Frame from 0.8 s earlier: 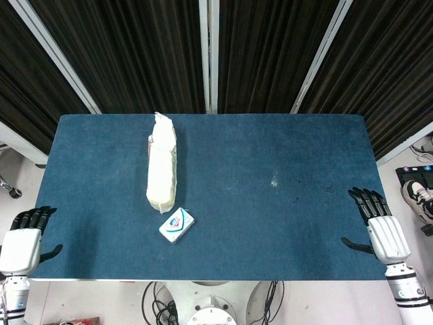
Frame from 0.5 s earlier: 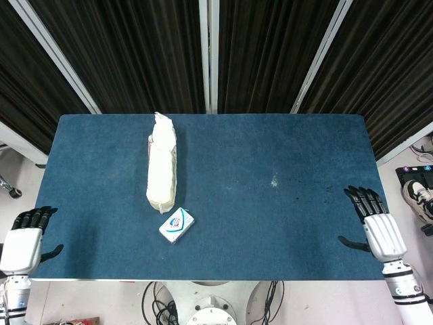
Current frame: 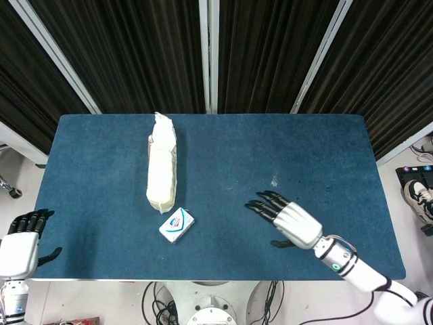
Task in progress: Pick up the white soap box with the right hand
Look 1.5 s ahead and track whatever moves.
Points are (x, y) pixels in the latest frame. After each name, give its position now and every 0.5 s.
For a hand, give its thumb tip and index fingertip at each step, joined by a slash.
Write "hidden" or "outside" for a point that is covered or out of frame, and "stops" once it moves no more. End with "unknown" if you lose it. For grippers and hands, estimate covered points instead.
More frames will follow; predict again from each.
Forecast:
white soap box: (177, 225) (177, 225) (177, 224) (191, 210)
left robot hand: (61, 248)/(53, 212) (52, 252)/(43, 216) (49, 253)/(38, 217) (54, 250)/(44, 214)
right robot hand: (271, 242)/(246, 205) (206, 243)/(169, 219) (187, 231)/(161, 218) (201, 219)/(180, 200)

